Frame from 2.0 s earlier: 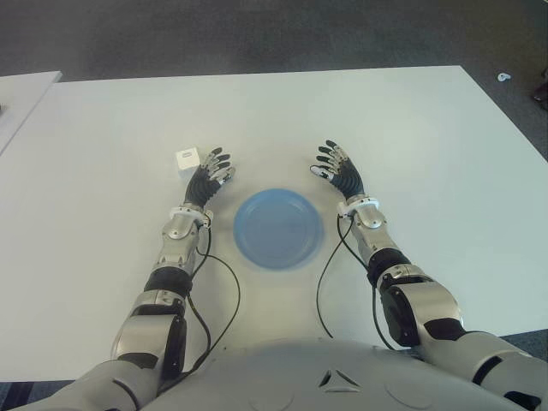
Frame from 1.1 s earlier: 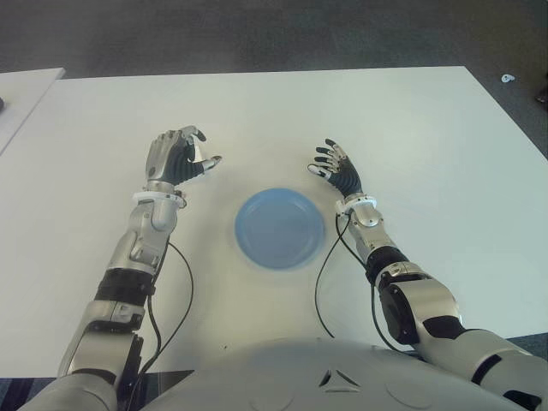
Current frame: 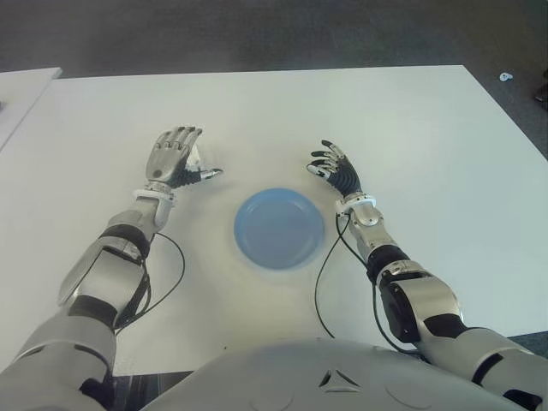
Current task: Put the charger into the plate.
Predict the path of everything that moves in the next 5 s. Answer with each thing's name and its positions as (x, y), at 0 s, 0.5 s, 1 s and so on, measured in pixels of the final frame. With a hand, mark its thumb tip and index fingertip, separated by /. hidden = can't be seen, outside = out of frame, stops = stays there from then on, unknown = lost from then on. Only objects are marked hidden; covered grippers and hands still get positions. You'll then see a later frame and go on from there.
white charger: (189, 164) (189, 164) (189, 164) (185, 163) (181, 161) (179, 159) (176, 158) (180, 160) (200, 172) (207, 181) (211, 184)
left robot hand: (222, 171)/(201, 131) (223, 176)/(204, 140) (224, 181)/(207, 148) (218, 171)/(197, 143) (214, 162)/(189, 138) (212, 160)/(185, 136) (208, 157)/(180, 133) (209, 162)/(184, 136) (218, 182)/(211, 152) (217, 200)/(216, 164) (218, 211)/(220, 173)

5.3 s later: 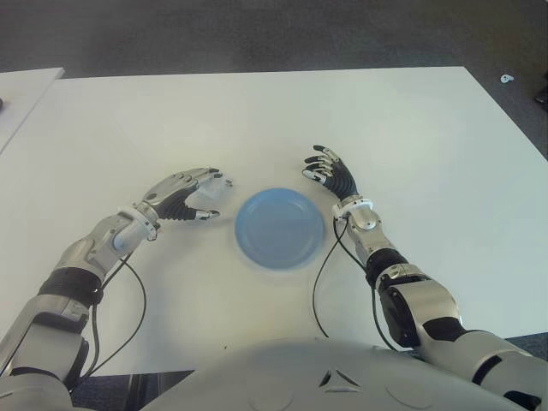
left robot hand: (218, 214)/(222, 176) (221, 209)/(223, 169) (226, 192)/(223, 149) (228, 184)/(225, 138) (229, 190)/(227, 147) (229, 200)/(228, 161) (228, 205)/(229, 167) (230, 206)/(230, 170) (229, 209)/(228, 172) (228, 209)/(219, 175) (227, 208)/(212, 177)

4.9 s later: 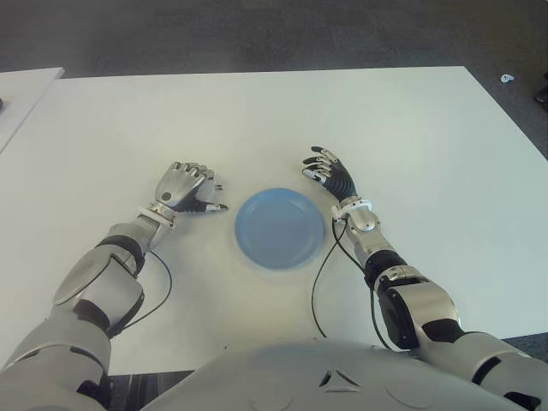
white charger: (203, 187) (203, 187) (203, 185) (212, 181) (230, 178) (247, 175) (271, 204) (282, 215) (279, 215) (267, 211) (252, 203)
left robot hand: (227, 208)/(212, 177) (227, 209)/(212, 178) (229, 206)/(213, 176) (238, 202)/(223, 171) (254, 200)/(242, 166) (270, 197)/(261, 161) (289, 229)/(286, 190) (298, 242)/(296, 202) (295, 242)/(293, 202) (284, 237)/(282, 199) (267, 228)/(266, 191)
right robot hand: (303, 171)/(312, 148) (303, 170)/(310, 149) (304, 169)/(310, 149) (304, 168)/(309, 149) (303, 168)/(309, 148) (303, 167)/(308, 147) (304, 164)/(310, 145) (305, 163)/(311, 143) (309, 159)/(312, 143) (314, 154)/(314, 143) (315, 155)/(314, 144)

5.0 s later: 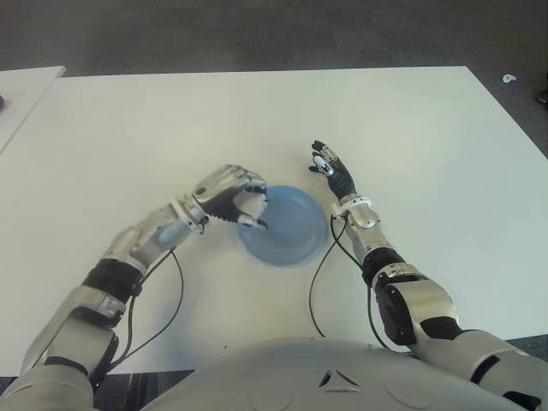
white charger: (251, 202) (242, 194) (233, 186) (233, 182) (243, 180) (259, 180) (277, 181) (293, 190) (297, 196) (297, 199) (293, 207)
left robot hand: (266, 228)/(265, 191) (258, 215)/(259, 176) (250, 201)/(253, 162) (249, 196)/(252, 158) (259, 195)/(257, 165) (275, 196)/(272, 168) (294, 199)/(290, 167) (309, 210)/(306, 177) (314, 216)/(310, 182) (316, 220)/(310, 185) (314, 225)/(306, 189)

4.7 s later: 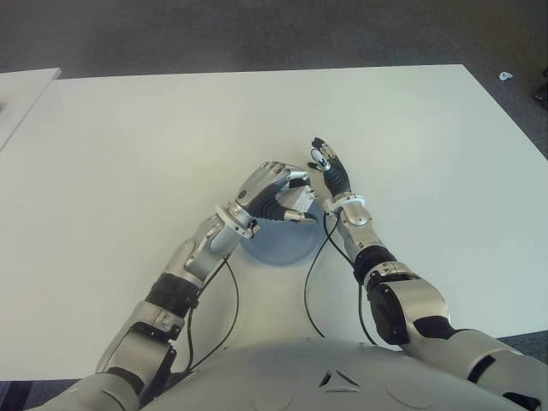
white charger: (296, 200) (290, 212) (287, 218) (287, 218) (286, 218) (285, 217) stops
left robot hand: (317, 221)/(309, 186) (311, 229)/(302, 193) (307, 234)/(299, 197) (306, 233)/(298, 197) (305, 232)/(304, 190) (305, 231)/(312, 179) (306, 230)/(314, 175) (291, 207)/(294, 150) (245, 155)/(238, 116) (198, 135)/(197, 113) (195, 142)/(194, 125)
right robot hand: (313, 151)/(313, 142) (310, 154)/(315, 142) (309, 156)/(315, 143) (308, 157)/(315, 144) (307, 158)/(314, 144) (307, 158)/(314, 144) (307, 158)/(314, 144) (310, 156)/(314, 143) (311, 155)/(313, 143) (317, 156)/(324, 142) (322, 157)/(333, 142)

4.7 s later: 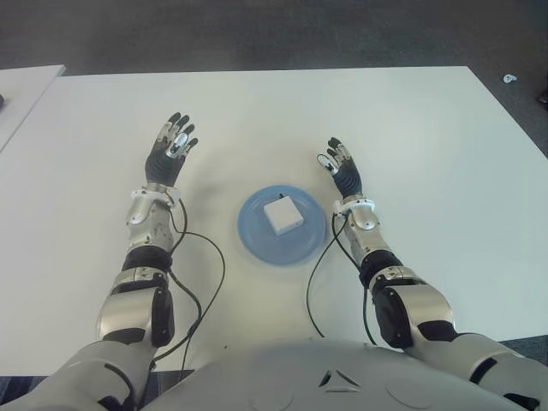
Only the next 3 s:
left robot hand: (185, 135)/(188, 117) (200, 145)/(197, 129) (214, 155)/(207, 141) (227, 168)/(219, 150) (237, 177)/(226, 156) (238, 176)/(225, 157) (241, 176)/(230, 157)
right robot hand: (319, 156)/(330, 141) (324, 157)/(335, 142) (328, 158)/(341, 142) (333, 158)/(345, 143) stops

